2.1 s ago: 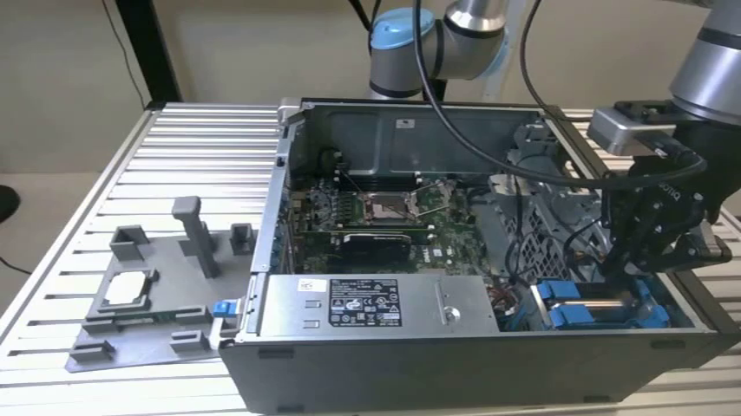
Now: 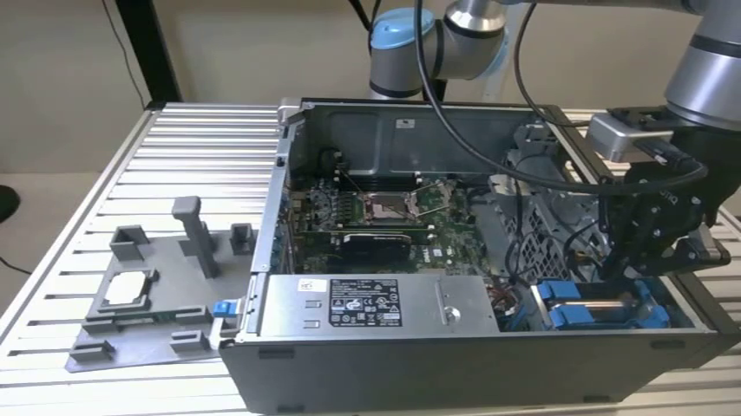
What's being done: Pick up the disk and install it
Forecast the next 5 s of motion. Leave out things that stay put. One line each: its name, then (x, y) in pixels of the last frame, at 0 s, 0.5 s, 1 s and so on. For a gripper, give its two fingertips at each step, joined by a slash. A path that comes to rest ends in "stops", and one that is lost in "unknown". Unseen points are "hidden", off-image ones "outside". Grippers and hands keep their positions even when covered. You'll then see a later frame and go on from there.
blue data cable: (638, 292) (637, 290) (637, 287) (636, 284) (636, 282) (635, 281) (635, 280) (634, 280) (631, 274) (629, 270) (629, 268)
gripper: (615, 282)/(615, 282) (596, 246)/(650, 306) (600, 239)/(657, 299) (604, 234)/(662, 293) (608, 228)/(668, 288) (609, 227)/(669, 287) (609, 227)/(669, 287) (609, 227)/(670, 286) (608, 223)/(667, 284) (608, 217)/(664, 278) (612, 215)/(671, 277)

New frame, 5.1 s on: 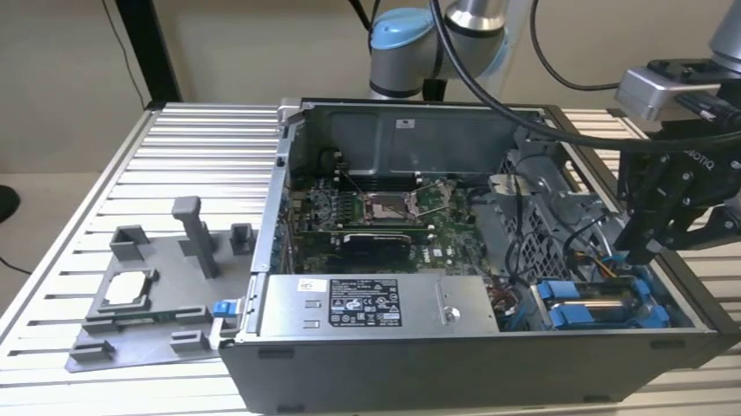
gripper: (613, 215)/(671, 277) (613, 215)/(671, 277) (613, 215)/(671, 278) (613, 215)/(671, 278) (613, 215)/(671, 278) (617, 218)/(677, 282) (622, 220)/(684, 286) (623, 216)/(687, 282) (620, 207)/(684, 274) (621, 198)/(685, 265) (626, 198)/(692, 266)

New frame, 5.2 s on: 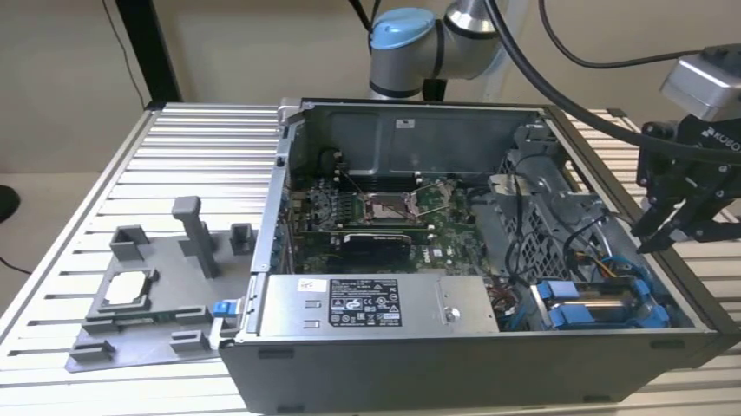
gripper: (628, 199)/(695, 267) (631, 201)/(701, 269) (635, 205)/(708, 274) (639, 208)/(715, 277) (639, 204)/(712, 273) (636, 196)/(705, 266) (637, 196)/(707, 266) (637, 196)/(706, 266) (638, 197)/(706, 267) (644, 200)/(713, 270) (646, 199)/(715, 270)

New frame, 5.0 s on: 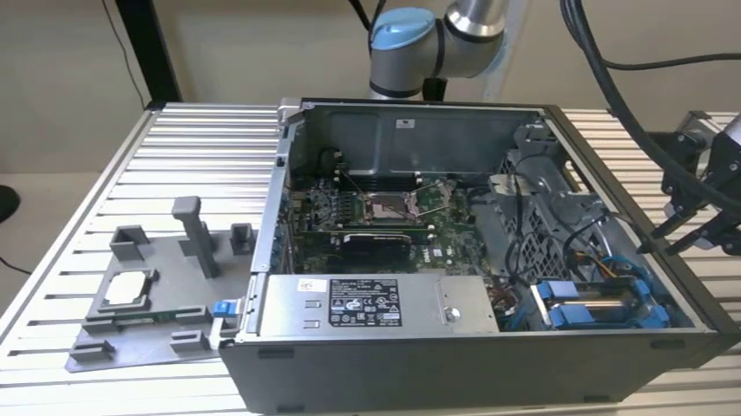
gripper: (646, 199)/(715, 270) (647, 203)/(716, 274) (643, 205)/(713, 275) (639, 204)/(710, 273) (633, 208)/(707, 275) (629, 211)/(705, 276) (625, 211)/(702, 273) (624, 210)/(700, 272) (621, 204)/(693, 266) (618, 199)/(687, 261) (616, 198)/(685, 261)

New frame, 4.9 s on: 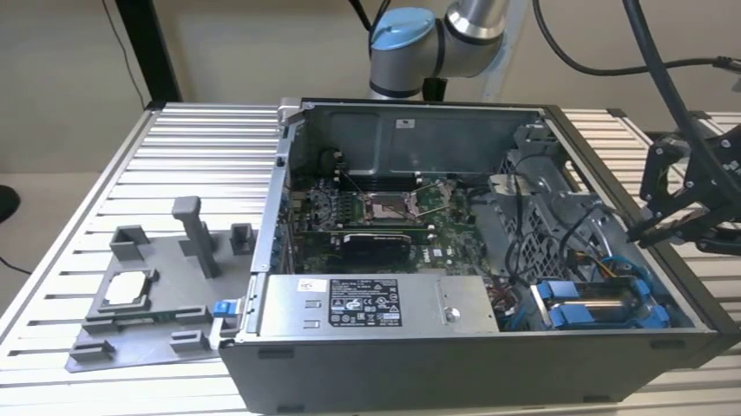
black power cable: (582, 222) (579, 222) (574, 222) (568, 223) (563, 224) (561, 226) (562, 229) (565, 233) (567, 236) stops
gripper: (617, 198)/(686, 261) (613, 198)/(681, 261) (600, 198)/(667, 261) (592, 197)/(659, 262) (582, 198)/(648, 263) (578, 201)/(644, 267) (581, 207)/(649, 274) (584, 213)/(655, 281) (588, 220)/(661, 289) stops

